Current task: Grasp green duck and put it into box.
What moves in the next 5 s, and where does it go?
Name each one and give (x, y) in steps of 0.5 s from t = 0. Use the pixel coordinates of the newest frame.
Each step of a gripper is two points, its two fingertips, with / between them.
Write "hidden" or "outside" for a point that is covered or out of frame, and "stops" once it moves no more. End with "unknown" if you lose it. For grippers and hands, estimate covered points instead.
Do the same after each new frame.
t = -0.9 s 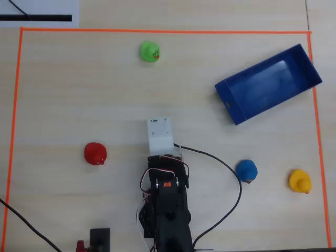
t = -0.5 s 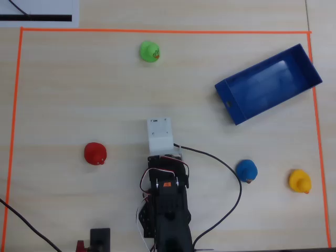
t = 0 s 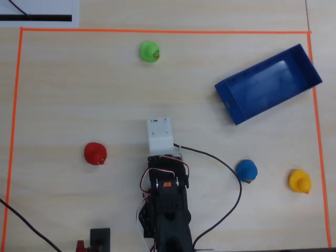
black robot gripper: (160, 143)/(164, 142) (160, 143)/(164, 142) (160, 143)/(164, 142) (160, 143)/(164, 142) (159, 131)/(163, 131) (155, 86)/(163, 85) (134, 64)/(159, 61) (125, 51)/(158, 48) (134, 51)/(161, 48) (143, 48)/(159, 47) (155, 48)/(169, 47)

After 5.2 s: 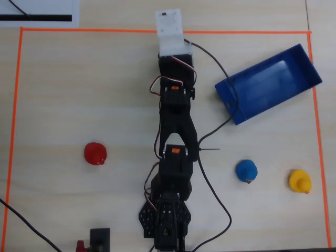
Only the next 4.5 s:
green rubber duck: hidden (239, 70) (266, 81) (271, 83) hidden (261, 87) stops
black robot gripper: (162, 48)/(175, 47) (233, 65)/(246, 70) (261, 76)/(273, 83) (263, 74)/(278, 85) (244, 72)/(261, 83) (201, 95)/(208, 97) (164, 128)/(168, 128) (161, 143)/(165, 142) stops

